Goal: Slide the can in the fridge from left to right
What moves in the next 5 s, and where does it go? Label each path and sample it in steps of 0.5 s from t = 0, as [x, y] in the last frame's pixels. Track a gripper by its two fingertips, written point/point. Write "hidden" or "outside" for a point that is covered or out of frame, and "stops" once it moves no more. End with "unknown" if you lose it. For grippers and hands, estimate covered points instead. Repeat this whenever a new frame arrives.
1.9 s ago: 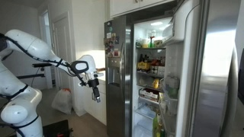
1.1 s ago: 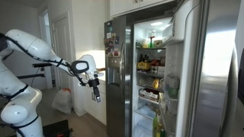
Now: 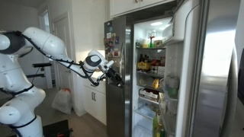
green and silver can: [173, 87] [173, 87] [173, 87] [173, 87] [173, 87] [173, 87] [173, 87] [173, 87] [175, 87] [177, 87] [178, 88]
stainless steel fridge door: [198, 70] [198, 70] [198, 70] [198, 70] [198, 70] [198, 70] [198, 70] [198, 70] [202, 70] [207, 70] [206, 70]
gripper: [123, 88]/[124, 84] [133, 83]/[133, 80] [144, 83]/[143, 80] [155, 81]/[153, 78] [162, 82]/[160, 78] [167, 82]/[164, 79] [171, 84]/[168, 81] [174, 85]/[171, 82] [176, 85]/[174, 83] [178, 85]/[176, 84] [179, 86]/[176, 84]

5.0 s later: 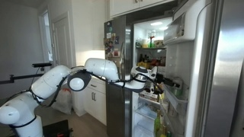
gripper: [179, 86]/[176, 84] [180, 86]/[177, 84] [183, 87]/[179, 85] [192, 93]/[189, 90] [191, 92]/[189, 90] [188, 95]/[185, 92] [187, 96]/[185, 92] [183, 84]/[181, 81] [180, 66]/[177, 66] [174, 60]/[171, 61] [165, 58]/[161, 59]

